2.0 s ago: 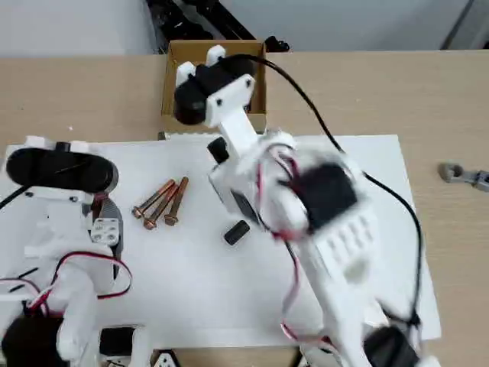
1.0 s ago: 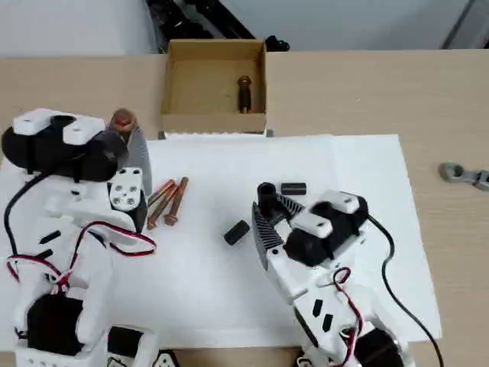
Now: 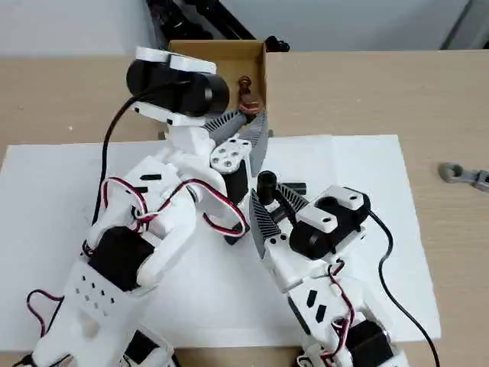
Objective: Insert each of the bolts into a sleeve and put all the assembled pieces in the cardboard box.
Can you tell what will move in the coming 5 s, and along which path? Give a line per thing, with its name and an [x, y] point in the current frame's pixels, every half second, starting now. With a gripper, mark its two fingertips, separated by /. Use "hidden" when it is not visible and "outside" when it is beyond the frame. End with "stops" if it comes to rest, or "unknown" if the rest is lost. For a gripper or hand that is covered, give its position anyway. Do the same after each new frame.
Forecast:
copper bolt: [250, 107] [260, 114] [269, 125] [263, 125] [264, 128] [264, 135] hidden [283, 125] hidden hidden [210, 101]
black sleeve: [267, 187] [266, 188] hidden [265, 191] [265, 191] [265, 192] hidden [276, 121] [251, 66] [236, 83] [213, 97]
left gripper: [241, 112]/[264, 111] [250, 118]/[274, 118] [259, 127]/[282, 129] [253, 127]/[275, 129] [254, 130]/[276, 131] [253, 140]/[280, 145] [246, 148]/[282, 158] [184, 124]/[200, 125] [165, 142]/[176, 143] [166, 144]/[177, 146] [168, 153]/[178, 155]
right gripper: [253, 190]/[277, 184] [252, 192]/[276, 186] [252, 193]/[275, 187] [251, 193]/[274, 187] [251, 193]/[274, 187] [251, 193]/[274, 187] [253, 189]/[275, 183] [263, 119]/[286, 117] [239, 67]/[259, 64] [234, 86]/[253, 80] [234, 87]/[262, 78]

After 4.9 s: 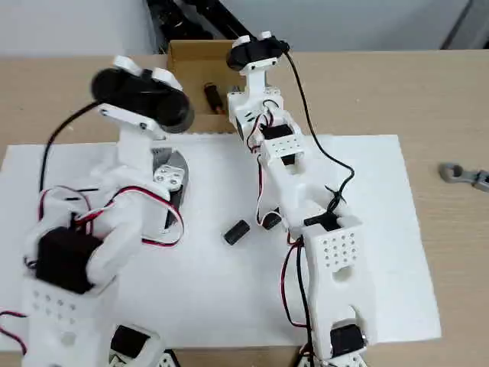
copper bolt: [214, 99] [194, 110] hidden hidden hidden hidden hidden hidden hidden hidden hidden
copper bolt: hidden hidden [153, 199] [153, 199] [153, 199] [152, 200] [152, 202] [152, 202] [152, 198] [148, 188] hidden
copper bolt: hidden [160, 207] [160, 207] [160, 207] [160, 207] [160, 207] [157, 205] [157, 203] hidden [140, 202] [168, 216]
copper bolt: hidden [176, 202] [176, 202] [176, 202] [176, 202] [175, 202] [166, 199] [163, 203] hidden [142, 206] [160, 229]
left gripper: [168, 149]/[178, 151] [166, 167]/[177, 169] [162, 171]/[175, 171] [154, 183]/[179, 189] [147, 199]/[188, 212] [144, 203]/[183, 213] [148, 202]/[175, 208] [150, 201]/[172, 207] [150, 196]/[163, 205] [143, 182]/[150, 196] [151, 206]/[158, 218]
right gripper: [231, 89]/[261, 80] [242, 80]/[266, 73] [262, 97]/[283, 90] [272, 111]/[294, 104] stops

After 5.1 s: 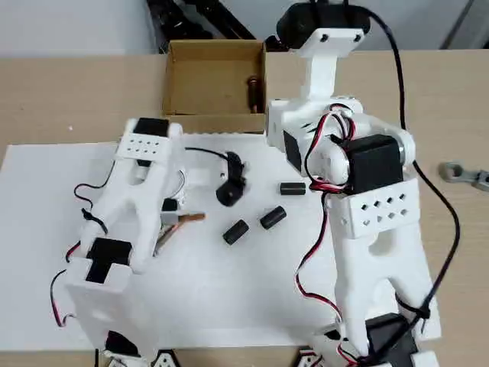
copper bolt: hidden hidden [148, 221] [150, 218] [151, 218] [151, 218] [151, 218] [147, 218] [143, 208] [142, 164] [114, 109]
copper bolt: [178, 220] [177, 221] [176, 222] [176, 222] [176, 222] [176, 222] [176, 222] [167, 225] [162, 227] stops
copper bolt: [167, 236] [173, 239] [173, 239] [173, 239] [173, 239] [173, 239] [173, 239] [165, 244] [162, 245] stops
black sleeve: [235, 232] [235, 232] [235, 232] [235, 232] [235, 232] [235, 232] [235, 232] [228, 232] [225, 233] stops
black sleeve: [274, 218] [274, 218] [274, 218] [274, 218] [274, 218] [274, 218] [274, 218] [263, 215] stops
black sleeve: [293, 189] [293, 189] [293, 189] [293, 189] [293, 189] [293, 189] [293, 189] [282, 186] [278, 185] stops
white paper sheet: [217, 232] [217, 232] [217, 232] [217, 232] [217, 232] [217, 232] [217, 232] [210, 234] [206, 235] stops
left gripper: [155, 216]/[162, 228] [150, 210]/[166, 258] [146, 204]/[171, 249] [141, 204]/[194, 215] [127, 212]/[169, 203] [125, 220]/[157, 204] [133, 228]/[162, 211] [136, 223]/[152, 216] [135, 211]/[148, 208] [134, 159]/[149, 158] [104, 117]/[124, 116]
right gripper: [273, 114]/[294, 107] [273, 114]/[294, 107] [273, 114]/[294, 107] [273, 114]/[294, 107] [273, 114]/[294, 107] [273, 114]/[294, 107] [273, 114]/[294, 107] [273, 114]/[294, 107] [272, 116]/[293, 109] [271, 128]/[292, 120] [251, 168]/[271, 160]

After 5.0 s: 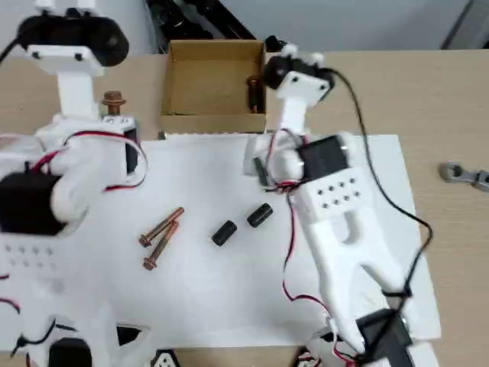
copper bolt: [114, 109] [72, 143] [47, 174] [47, 174] [47, 174] [47, 174] [47, 174] [48, 173] [50, 173] [65, 157] [88, 130]
black sleeve: [224, 233] [224, 233] [224, 233] [224, 233] [224, 233] [224, 233] [224, 236] [225, 235] [228, 223] [237, 212] [250, 202]
left gripper: [104, 117]/[124, 116] [61, 141]/[88, 134] [35, 167]/[64, 156] [35, 167]/[64, 156] [35, 167]/[64, 156] [35, 167]/[64, 156] [35, 167]/[64, 156] [36, 167]/[65, 156] [37, 166]/[67, 156] [52, 151]/[81, 142] [76, 126]/[102, 119]
right gripper: [251, 168]/[271, 160] [211, 198]/[233, 191] [207, 210]/[235, 200] [207, 216]/[243, 203] [200, 218]/[245, 214] [189, 228]/[244, 221] [191, 227]/[240, 230] [195, 224]/[238, 235] [206, 216]/[238, 219] [221, 211]/[247, 207] [238, 208]/[261, 197]

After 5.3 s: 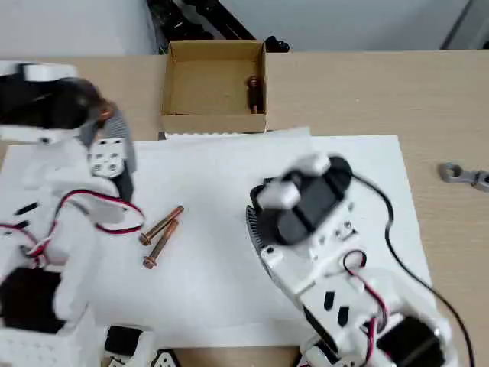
copper bolt: [102, 114] [161, 113] [215, 109] [251, 99] [261, 111] [267, 118] [262, 118] [253, 116] [250, 115] [252, 118] [252, 120]
black sleeve: [258, 196] [250, 189] [259, 177] [258, 179] hidden hidden hidden hidden [256, 182] [256, 182] hidden
left gripper: [90, 112]/[115, 105] [150, 111]/[176, 104] [200, 102]/[231, 94] [239, 95]/[270, 89] [250, 107]/[280, 102] [256, 114]/[286, 110] [252, 115]/[280, 111] [242, 115]/[268, 109] [239, 116]/[265, 109] [242, 119]/[267, 111] [243, 122]/[268, 114]
right gripper: [248, 206]/[269, 191] [236, 192]/[257, 179] [244, 175]/[267, 164] [244, 178]/[266, 165] [243, 178]/[265, 168] stops

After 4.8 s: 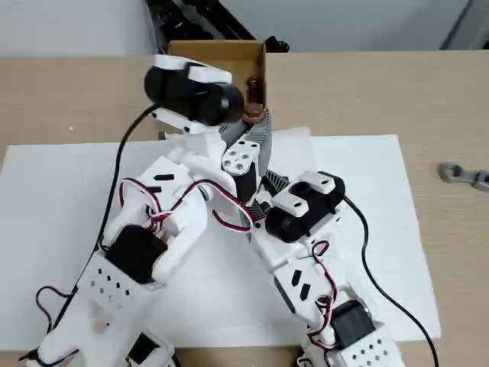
copper bolt: [253, 117] [251, 125] [250, 128] [255, 137] [255, 145] [251, 148] [248, 149] hidden hidden hidden [228, 73]
black sleeve: hidden hidden hidden hidden hidden hidden [240, 129] [229, 68] [227, 53] [225, 72] [227, 75]
left gripper: [243, 119]/[268, 110] [242, 128]/[268, 120] [242, 131]/[267, 122] [247, 136]/[274, 127] [245, 134]/[281, 136] [198, 112]/[222, 111] [148, 109]/[163, 108] [114, 140]/[126, 141] [114, 168]/[126, 168] [118, 177]/[131, 176] [121, 178]/[134, 178]
right gripper: [244, 178]/[265, 170] [244, 179]/[265, 170] [244, 179]/[265, 171] [244, 179]/[265, 171] [244, 179]/[265, 171] [237, 163]/[261, 156] [228, 127]/[251, 119] [220, 70]/[239, 63] [218, 53]/[237, 48] [217, 71]/[234, 67] [215, 72]/[246, 67]

